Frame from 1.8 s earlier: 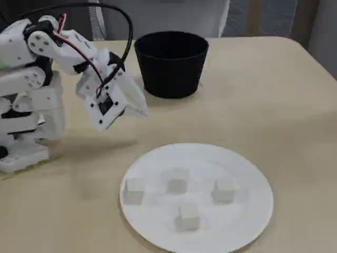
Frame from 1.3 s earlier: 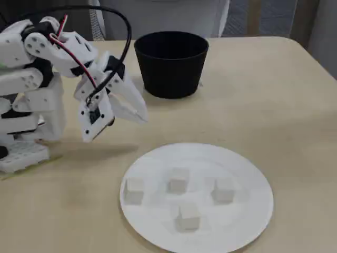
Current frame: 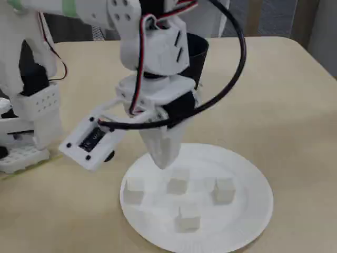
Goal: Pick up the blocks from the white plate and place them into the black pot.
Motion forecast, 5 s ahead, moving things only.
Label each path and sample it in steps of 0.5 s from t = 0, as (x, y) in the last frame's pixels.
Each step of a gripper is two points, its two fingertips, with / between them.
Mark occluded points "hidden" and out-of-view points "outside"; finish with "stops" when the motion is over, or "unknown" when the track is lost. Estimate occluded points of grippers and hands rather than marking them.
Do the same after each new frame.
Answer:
white cube: (189, 216) (189, 216) (189, 216) (189, 216) (229, 206) (244, 46) (187, 5) (168, 29) hidden hidden hidden
gripper: (162, 167)/(162, 167) (185, 180)/(193, 193) (179, 191)/(193, 221) (175, 211)/(180, 226) (221, 211)/(230, 220) (266, 42)/(276, 33) (181, 5)/outside (165, 42)/(169, 37) (166, 49)/(177, 36) (212, 2)/(212, 1) (204, 87)/(204, 87)

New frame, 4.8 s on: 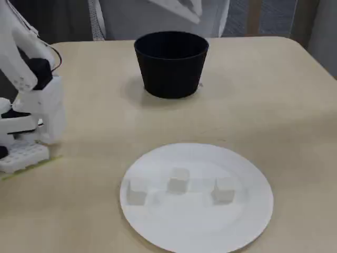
white cube: (224, 190) (224, 190) (224, 190) (224, 190) hidden hidden hidden (242, 52) (187, 18) (171, 52) (170, 64)
gripper: (204, 22)/(204, 22) (194, 121)/(194, 121) (198, 162)/(198, 162) (207, 174)/(251, 166) (200, 191)/(239, 188) (210, 192)/(230, 190) (220, 186)/(233, 184) (257, 25)/(265, 15) (178, 23)/(183, 17) (165, 54)/(170, 50) (169, 46)/(184, 32)

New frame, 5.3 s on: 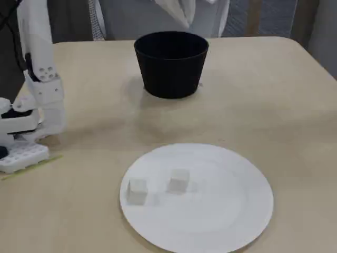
white cube: (179, 181) (179, 181) (179, 181) (179, 181) (179, 181) (179, 181) (179, 181) hidden (201, 155) (192, 123) (177, 69)
gripper: (188, 26)/(190, 25) (179, 71)/(179, 71) (156, 124)/(156, 124) (157, 140)/(157, 140) (153, 155)/(153, 155) (159, 160)/(201, 164) (157, 167)/(199, 175) (161, 175)/(194, 182) (168, 181)/(180, 184) (224, 70)/(235, 61) (173, 20)/(179, 12)

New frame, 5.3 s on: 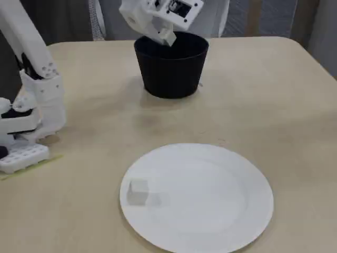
white cube: (168, 37) (175, 64) hidden hidden hidden hidden hidden hidden hidden hidden hidden
white cube: (137, 192) (137, 192) (137, 192) (137, 192) (137, 192) (137, 192) (137, 192) (155, 168) (199, 107) (243, 47) hidden
gripper: (164, 42)/(169, 35) (168, 49)/(181, 28) (184, 41)/(184, 40) (190, 108)/(190, 108) (129, 145)/(129, 145) (108, 157)/(108, 186) (127, 168)/(133, 200) (129, 175)/(134, 203) (138, 185)/(142, 196) (257, 113)/(271, 111) outside

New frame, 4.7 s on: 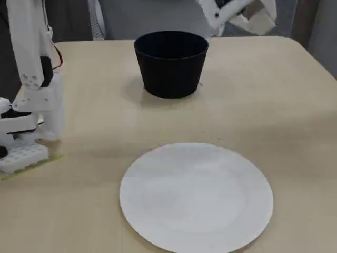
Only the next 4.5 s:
white cube: (261, 23) hidden (179, 33) hidden hidden hidden hidden hidden hidden hidden
gripper: (257, 29)/(269, 20) outside (177, 40)/(181, 31) (178, 48)/(196, 13) (181, 30)/(181, 30) (142, 89)/(142, 89) (137, 120)/(137, 120) stops

